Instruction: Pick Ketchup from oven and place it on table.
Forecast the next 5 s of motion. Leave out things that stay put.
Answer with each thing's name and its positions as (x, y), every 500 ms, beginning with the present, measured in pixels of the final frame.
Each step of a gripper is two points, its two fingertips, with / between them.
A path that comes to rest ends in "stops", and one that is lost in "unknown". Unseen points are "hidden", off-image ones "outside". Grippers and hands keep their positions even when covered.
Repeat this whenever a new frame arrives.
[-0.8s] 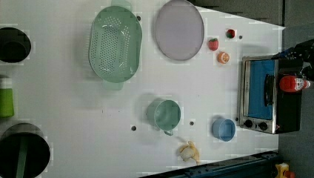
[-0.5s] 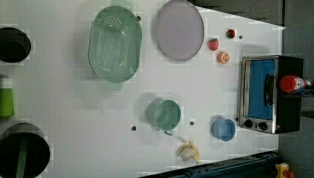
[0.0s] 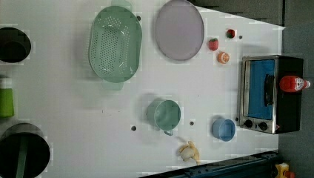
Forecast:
red ketchup bottle: (294, 84) (294, 84) (294, 84) (294, 86) (294, 87) (295, 85) (305, 84) hidden hidden hidden (216, 90)
robot gripper: outside outside outside outside (295, 76)/(296, 98) (290, 76)/(292, 95) outside outside outside outside (204, 89)/(217, 100)

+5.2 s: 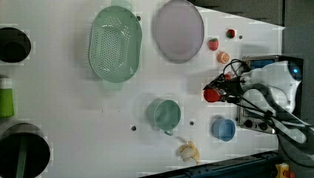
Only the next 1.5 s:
red ketchup bottle: (216, 90) (207, 90) (207, 87) (207, 87)
robot gripper: (204, 89)/(217, 100) (196, 86)/(209, 100) (224, 65)/(235, 83) (290, 35)/(297, 59)

